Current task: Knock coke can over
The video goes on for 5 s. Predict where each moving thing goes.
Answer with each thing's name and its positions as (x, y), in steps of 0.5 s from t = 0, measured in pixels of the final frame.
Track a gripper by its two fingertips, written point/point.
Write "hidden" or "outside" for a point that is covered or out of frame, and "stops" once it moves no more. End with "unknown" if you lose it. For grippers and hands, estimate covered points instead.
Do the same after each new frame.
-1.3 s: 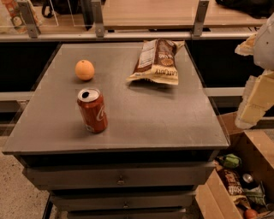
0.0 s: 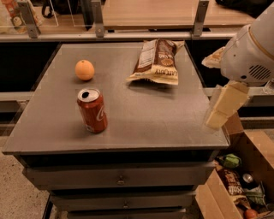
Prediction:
red coke can: (92, 111) (92, 111) (92, 111) (92, 111) (92, 111) (92, 111) (92, 111) (92, 111) (91, 111) (88, 112) (85, 113)
robot gripper: (208, 129)/(203, 63) (179, 135)/(182, 71) (154, 137)/(163, 76) (135, 137)/(147, 78) (127, 137)/(137, 78) (117, 136)/(130, 79) (104, 131)/(122, 77) (92, 128)/(109, 76) (83, 128)/(95, 81) (77, 128)/(83, 88) (75, 125)/(81, 94)

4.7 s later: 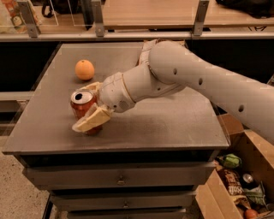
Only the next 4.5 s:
red coke can: (87, 113) (91, 108) (111, 91) (120, 85) (128, 80) (136, 86) (146, 93) (154, 98) (157, 102) (150, 109)
robot gripper: (75, 128)/(78, 91) (82, 119)/(88, 88) (104, 102)/(110, 72) (112, 98)/(116, 68) (120, 93)/(123, 63) (130, 101)/(132, 71) (141, 107)/(143, 78) (149, 113)/(150, 83) (153, 118)/(153, 87) (154, 127)/(147, 84)

